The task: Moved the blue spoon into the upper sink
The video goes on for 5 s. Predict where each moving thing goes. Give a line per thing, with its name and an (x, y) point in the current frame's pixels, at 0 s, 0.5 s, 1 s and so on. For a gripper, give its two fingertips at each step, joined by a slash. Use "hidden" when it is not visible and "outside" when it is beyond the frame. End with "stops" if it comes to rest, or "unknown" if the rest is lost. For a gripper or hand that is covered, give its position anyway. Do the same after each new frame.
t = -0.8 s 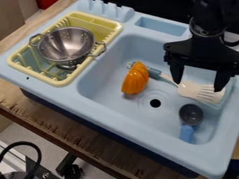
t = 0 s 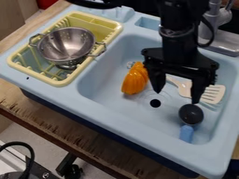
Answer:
blue-handled spoon with gray bowl: (189, 123) (189, 123) (189, 123) (189, 123) (189, 123) (182, 123) (180, 123) (180, 123) (177, 120) (170, 99) (153, 69)
black robot gripper: (158, 93)/(195, 104) (154, 102)/(190, 115) (156, 115)/(193, 128) (165, 129)/(203, 143) (168, 126)/(206, 139) (156, 134)/(191, 147) (155, 136)/(190, 149) (160, 136)/(188, 147) (163, 136)/(183, 143) (160, 115)/(179, 118) (145, 85)/(166, 83)

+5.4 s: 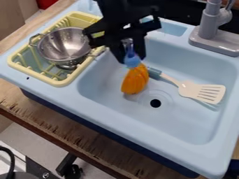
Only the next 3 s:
blue-handled spoon with gray bowl: (129, 47) (156, 36) (176, 28) (167, 23) (160, 20) (167, 23) (166, 26)
black robot gripper: (122, 64)/(142, 59) (154, 52)/(171, 46) (178, 44)/(190, 35) (172, 38)/(180, 27) (167, 33)/(173, 23) (174, 34)/(179, 24) (174, 35)/(178, 24)

